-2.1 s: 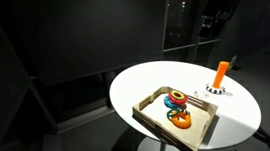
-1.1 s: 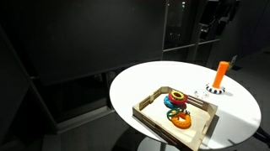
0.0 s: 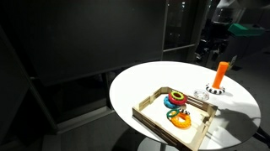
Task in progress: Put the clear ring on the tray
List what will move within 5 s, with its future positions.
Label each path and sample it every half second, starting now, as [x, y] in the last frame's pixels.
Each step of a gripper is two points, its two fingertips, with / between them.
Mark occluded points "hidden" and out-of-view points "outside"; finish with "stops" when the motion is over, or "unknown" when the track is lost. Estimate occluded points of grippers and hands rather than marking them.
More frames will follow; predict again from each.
gripper: [213, 62]/[199, 64] [213, 62]/[199, 64] [220, 68]/[203, 70] [221, 79]/[204, 80] [224, 88]/[206, 89] [222, 90]/[205, 91] [220, 91]/[203, 92] [219, 92]/[202, 93] [219, 93]/[202, 94] [218, 95]/[204, 95] [212, 94]/[207, 94]

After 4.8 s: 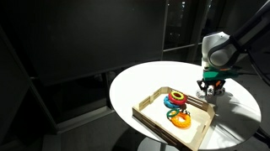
clear ring with beads: [204, 94] [202, 91] [197, 87] [190, 86] [184, 90] [181, 95] [180, 101] [181, 106] [183, 110] stops
gripper: [214, 95]/[206, 95] [209, 91]/[205, 91] [204, 86]/[200, 86] [199, 86]/[194, 87] [193, 88]/[188, 89] [190, 93]/[185, 94] [189, 97]/[184, 99] [190, 104]/[185, 106] [191, 106]/[186, 108] [193, 104]/[184, 109] [197, 99]/[181, 107]

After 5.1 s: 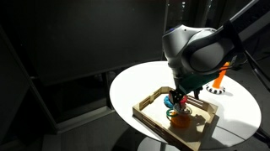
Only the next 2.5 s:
gripper: [197, 98]/[181, 106] [199, 89]/[184, 96] [204, 85]/[189, 90] [213, 74]/[198, 79] [223, 58]/[207, 61] [234, 46]/[218, 48]

